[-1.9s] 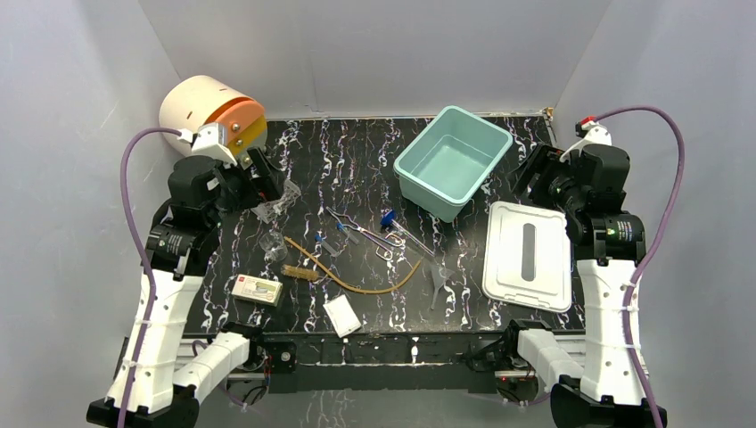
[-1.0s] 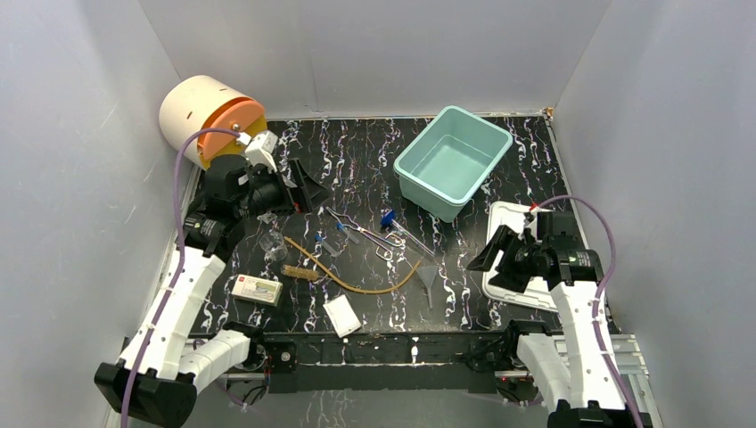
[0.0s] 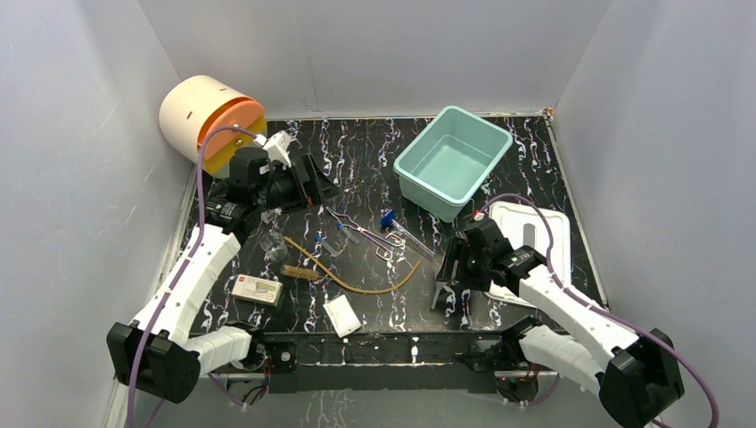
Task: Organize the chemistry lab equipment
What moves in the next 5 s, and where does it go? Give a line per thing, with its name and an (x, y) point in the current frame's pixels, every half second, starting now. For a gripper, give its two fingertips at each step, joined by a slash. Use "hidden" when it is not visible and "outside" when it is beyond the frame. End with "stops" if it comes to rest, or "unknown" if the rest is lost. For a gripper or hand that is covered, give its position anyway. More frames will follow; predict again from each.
clear plastic funnel: (437, 280) (437, 280) (437, 280) (435, 281) (427, 258) (423, 190) hidden hidden hidden hidden hidden
robot's left gripper: (315, 199)/(342, 191) (314, 213)/(336, 202) (313, 226)/(334, 213) (312, 227)/(334, 213) (311, 229)/(333, 214) (315, 218)/(337, 202) (316, 214)/(339, 197) (316, 214)/(339, 198) (316, 213)/(339, 198) (315, 213)/(339, 198) (311, 218)/(337, 202)
robot's right gripper: (438, 278)/(461, 284) (432, 276)/(454, 280) (431, 290)/(450, 293) (434, 291)/(435, 291) (417, 259)/(417, 259) (430, 180)/(430, 180) (434, 162)/(434, 162) (426, 178)/(426, 178) (422, 181)/(426, 183) (425, 153)/(438, 156) (386, 219)/(408, 207)

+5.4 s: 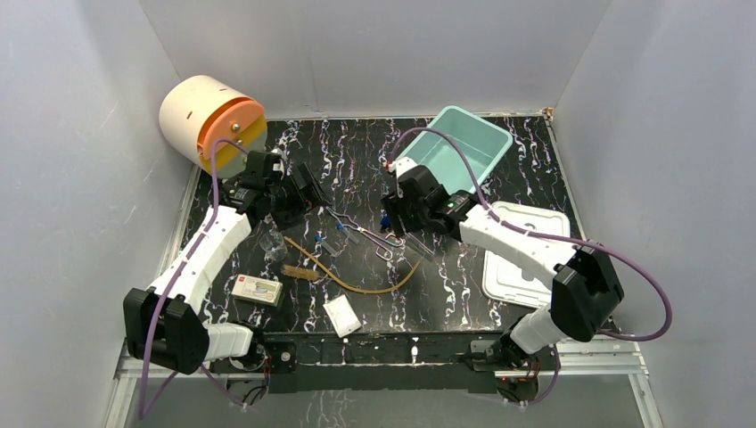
graduated cylinder with blue base: (406, 234) (406, 234) (406, 235) (403, 234) (392, 227) (359, 210) (353, 210) (348, 210) (357, 203) (399, 177) (442, 151)
robot's left gripper: (305, 220)/(332, 202) (304, 222)/(331, 204) (304, 221)/(331, 204) (303, 222)/(330, 205) (304, 221)/(331, 202) (323, 217)/(342, 200) (338, 203)/(344, 195) (341, 200)/(344, 196) (340, 197)/(350, 188) (330, 193)/(348, 178) (325, 200)/(345, 184)
robot's right gripper: (394, 226)/(416, 215) (403, 239)/(415, 233) (402, 235)/(413, 228) (402, 236)/(407, 231) (387, 226)/(392, 222) (357, 221)/(361, 221) (340, 215)/(344, 216) (336, 214)/(344, 217) (343, 207)/(347, 208) (410, 149)/(415, 152) (445, 152)/(449, 155)

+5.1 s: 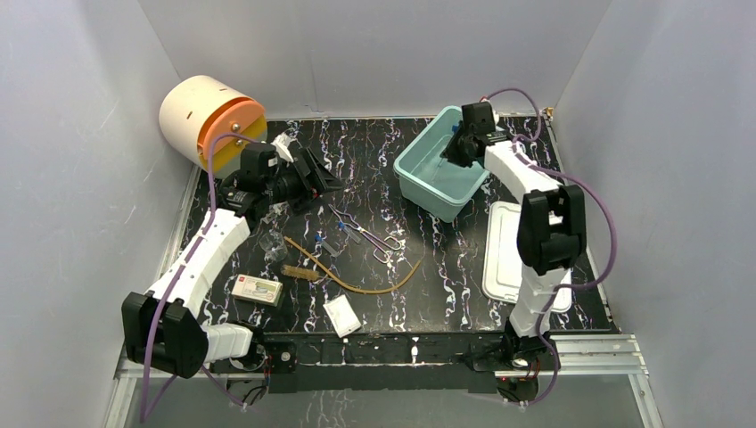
graduated cylinder with blue base: (454, 144) (446, 157) (441, 163) stops
robot's left gripper: (325, 201)/(344, 185) (319, 207)/(340, 192) (316, 210)/(338, 195) (315, 211)/(338, 196) (309, 214)/(333, 199) (286, 213)/(312, 196) (251, 192)/(281, 170) (261, 197)/(291, 178) stops
robot's right gripper: (445, 156)/(449, 158) (440, 160)/(445, 163) (438, 164)/(444, 168) (432, 162)/(440, 168) (434, 134)/(450, 141) (365, 192)/(384, 186) (353, 232)/(366, 228) (353, 230)/(362, 227) (359, 231)/(365, 228) (348, 228)/(358, 222) (330, 210)/(339, 205)

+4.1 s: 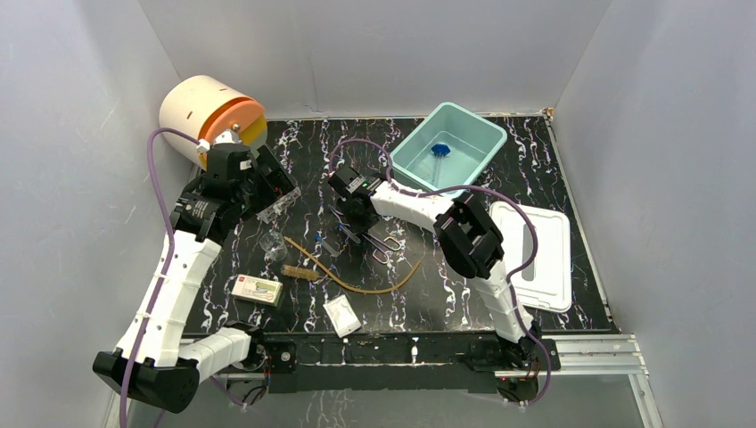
metal crucible tongs: (366, 234) (365, 235) (365, 235) (365, 235) (370, 233) (374, 233) (379, 237) (376, 240) (381, 234) (385, 216) (386, 208)
robot's left gripper: (264, 200)/(293, 180) (263, 200)/(293, 180) (260, 199)/(291, 179) (261, 198)/(292, 178) (274, 207)/(304, 188) (322, 219)/(343, 206) (363, 222)/(381, 218) (379, 224)/(383, 223) (386, 215)/(387, 215) (384, 184)/(384, 184) (389, 175)/(389, 175)
robot's right gripper: (359, 231)/(366, 228) (344, 225)/(355, 219) (329, 209)/(338, 203) (338, 203)/(339, 203) (358, 184)/(360, 184) (369, 184)/(370, 183) (376, 183)/(378, 183) (374, 185)/(375, 185) (376, 174)/(390, 175) (389, 172)/(402, 173) (381, 181)/(390, 183)

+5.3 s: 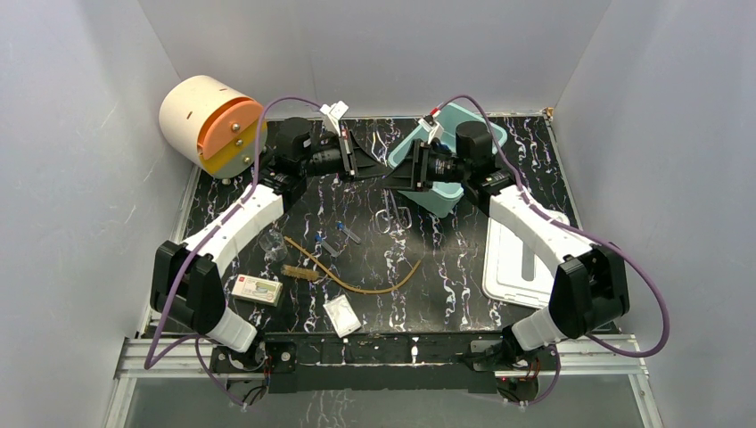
metal crucible tongs: (391, 206) (388, 199) (441, 150) (445, 153) (444, 164) stops
robot's left gripper: (390, 171)/(390, 170) (378, 164)/(390, 155) (342, 175)/(363, 164) (333, 190)/(356, 180) (332, 192)/(354, 181) (330, 192)/(353, 181) (330, 192)/(353, 181) (325, 196)/(349, 186) (309, 200)/(335, 188) (274, 176)/(303, 158) (274, 178)/(303, 157)
robot's right gripper: (379, 183)/(385, 184) (381, 178)/(381, 178) (442, 142)/(442, 142) (453, 164)/(453, 164) (444, 166)/(444, 166) (436, 159)/(436, 159) (434, 156)/(442, 160) (435, 150)/(447, 155) (419, 131)/(435, 134) (369, 210)/(383, 204) (345, 271)/(353, 263)

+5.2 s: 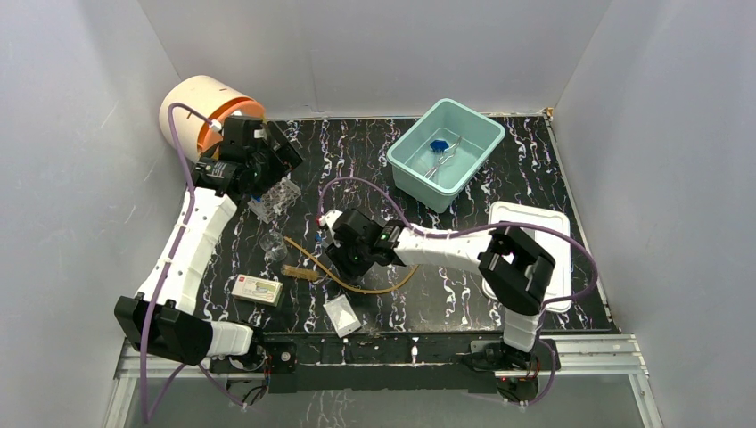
tan rubber tubing: (352, 277) (352, 277) (352, 277) (352, 278) (357, 247) (366, 216) (402, 187) (438, 158) (440, 153) (431, 157) (424, 160)
robot's left gripper: (273, 182)/(301, 159) (251, 186)/(279, 161) (246, 183)/(275, 159) (246, 183)/(275, 159) (246, 183)/(276, 159) (250, 174)/(281, 151) (258, 175)/(288, 153) (261, 177)/(291, 155) stops
robot's right gripper: (342, 277)/(351, 268) (335, 284)/(343, 274) (339, 284)/(342, 280) (341, 280)/(341, 280) (342, 263)/(342, 263) (353, 192)/(353, 192) (409, 99)/(409, 99) (451, 95)/(451, 95) (438, 128)/(438, 128) (426, 154)/(426, 154) (418, 148)/(426, 150)

